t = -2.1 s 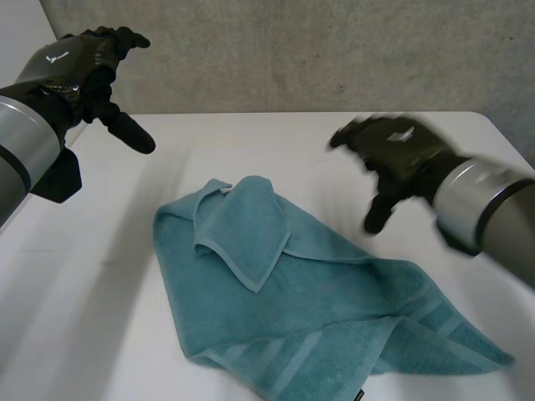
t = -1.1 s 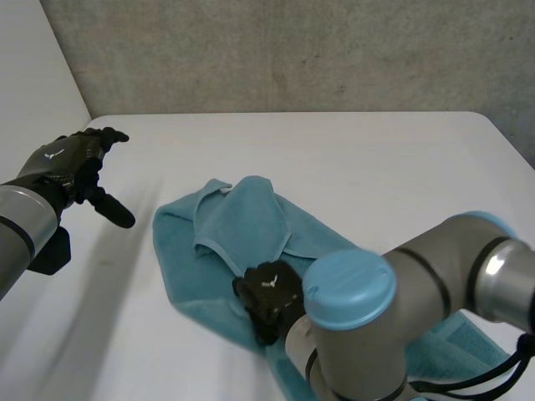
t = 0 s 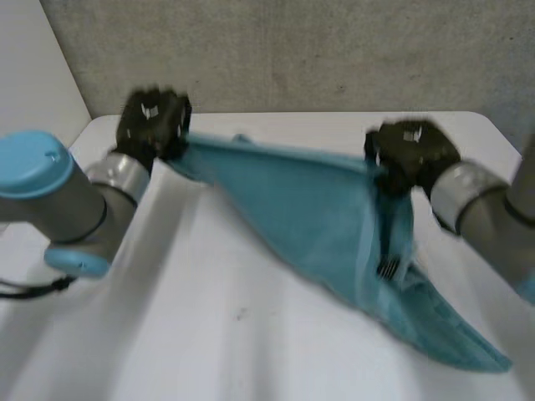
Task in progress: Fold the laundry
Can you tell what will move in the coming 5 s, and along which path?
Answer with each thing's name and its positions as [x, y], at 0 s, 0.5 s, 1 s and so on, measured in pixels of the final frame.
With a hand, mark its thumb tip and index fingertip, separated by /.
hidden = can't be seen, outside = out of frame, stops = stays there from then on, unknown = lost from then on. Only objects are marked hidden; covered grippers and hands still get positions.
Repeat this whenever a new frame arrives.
teal towel: [333, 232] [184, 54] [237, 194] [233, 216] [231, 221] [239, 211] [261, 223] [268, 147] [267, 89] [271, 197] [274, 201]
left robot hand: [174, 154]/[186, 134] [102, 25]/[109, 7] [151, 237]/[159, 196] [137, 279]/[148, 219] [113, 312]/[126, 244] [76, 269]/[83, 247] [65, 264]/[74, 242] [80, 253]/[90, 231] outside [98, 217]/[104, 200] [83, 226]/[90, 209]
right robot hand: [383, 184]/[370, 163] [428, 42]/[414, 13] [407, 196]/[397, 174] [424, 210]/[414, 190] [432, 209]/[422, 190] [441, 221]/[430, 202] [458, 246]/[441, 226] [481, 155]/[464, 132] [484, 116]/[469, 92] [427, 253]/[420, 224] [455, 251]/[452, 217]

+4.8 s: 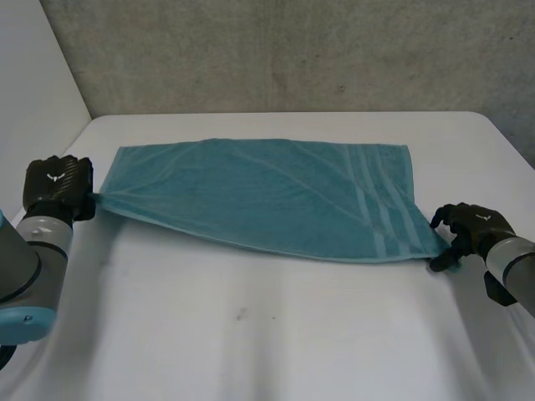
teal towel: [276, 198] [272, 205] [272, 239] [278, 207] [277, 210] [299, 214] [337, 218] [362, 222] [331, 223] [307, 225] [311, 225]
left robot hand: [88, 214]/[94, 196] [77, 243]/[85, 227] [75, 251]/[87, 231] [118, 180]/[124, 160] [115, 169]/[124, 113] [119, 185]/[128, 113] [129, 219]/[133, 145] [137, 245]/[138, 169] [139, 240]/[142, 164] [161, 223]/[170, 145] [223, 229]/[241, 160]
right robot hand: [434, 267]/[434, 225] [487, 227]/[478, 206] [495, 242]/[472, 219] [437, 174]/[431, 152] [456, 153]/[451, 96] outside outside outside outside [295, 209]/[267, 142] [398, 249]/[386, 206]

